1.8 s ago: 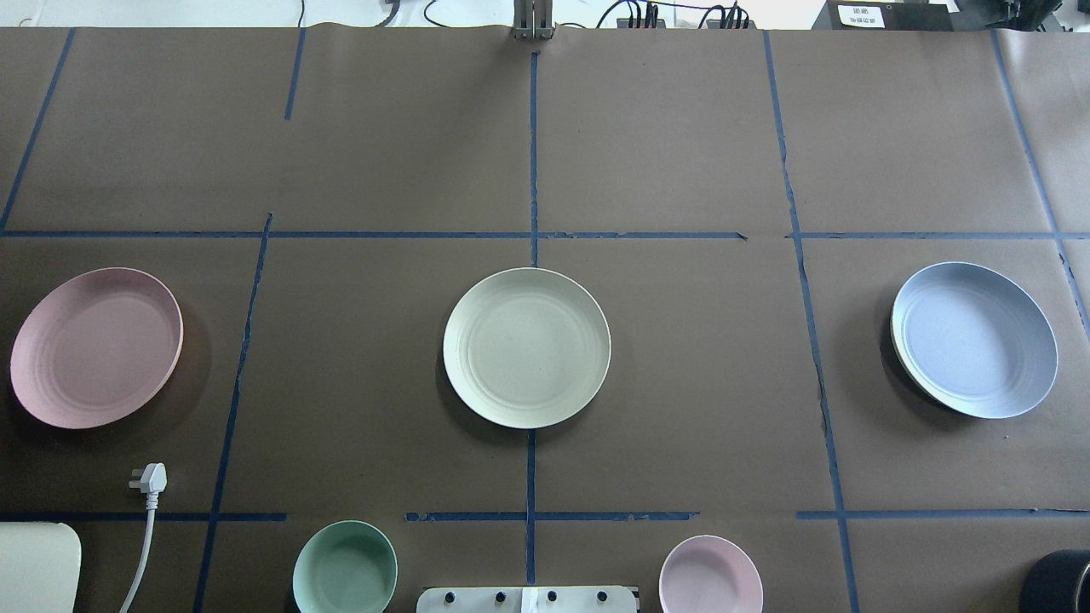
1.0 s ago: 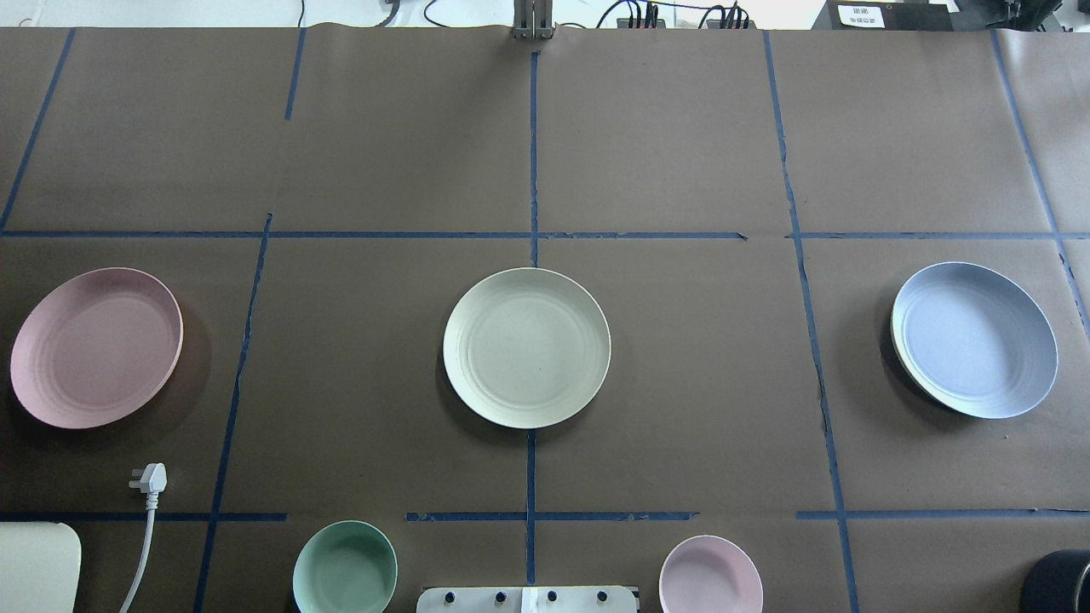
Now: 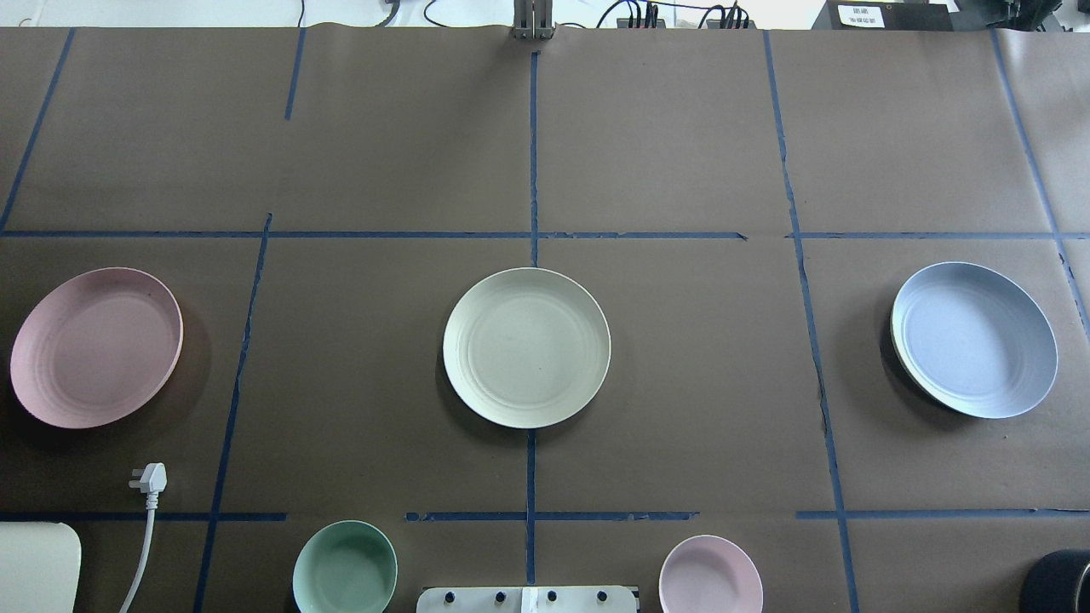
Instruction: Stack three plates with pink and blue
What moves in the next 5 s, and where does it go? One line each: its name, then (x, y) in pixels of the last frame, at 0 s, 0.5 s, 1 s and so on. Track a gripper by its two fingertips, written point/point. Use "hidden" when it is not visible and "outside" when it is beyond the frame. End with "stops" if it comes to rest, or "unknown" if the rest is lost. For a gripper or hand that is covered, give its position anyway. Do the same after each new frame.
pink plate: (97, 347) (97, 347) (129, 325) (165, 299) (260, 275) (439, 302) (534, 345) stops
robot's left gripper: outside outside/(21, 314) (1, 325)/(31, 324) (43, 313)/(46, 313) (158, 255)/(160, 254) (384, 296)/(386, 296) (438, 332)/(453, 332) (342, 255)/(395, 248) (308, 226)/(361, 215) stops
robot's right gripper: outside outside outside outside outside outside outside (1043, 271)/outside (1005, 308)/(1053, 302) (982, 319)/(1026, 319) (979, 327)/(1007, 328)

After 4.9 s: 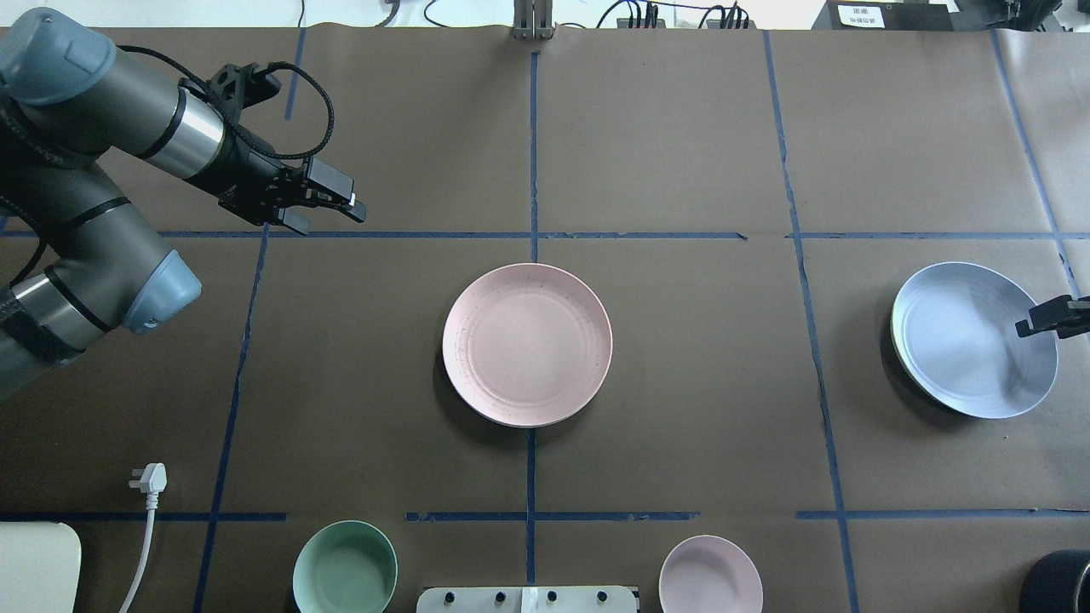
blue plate: (974, 339) (886, 305) (797, 271) (677, 270) (536, 303) (528, 341) stops
robot's left gripper: (304, 227)/(357, 216) (304, 226)/(356, 215) (302, 219)/(355, 207) (301, 210)/(353, 198) (300, 209)/(353, 196) (279, 201)/(332, 188) (161, 174)/(212, 175) outside outside outside outside
robot's right gripper: (977, 326)/(1011, 327) (986, 325)/(989, 325) (856, 270)/(858, 271) (641, 291)/(644, 291) (593, 325)/(596, 326) (603, 319)/(639, 329) (782, 249)/(836, 262) (999, 230)/(1055, 222) outside outside outside

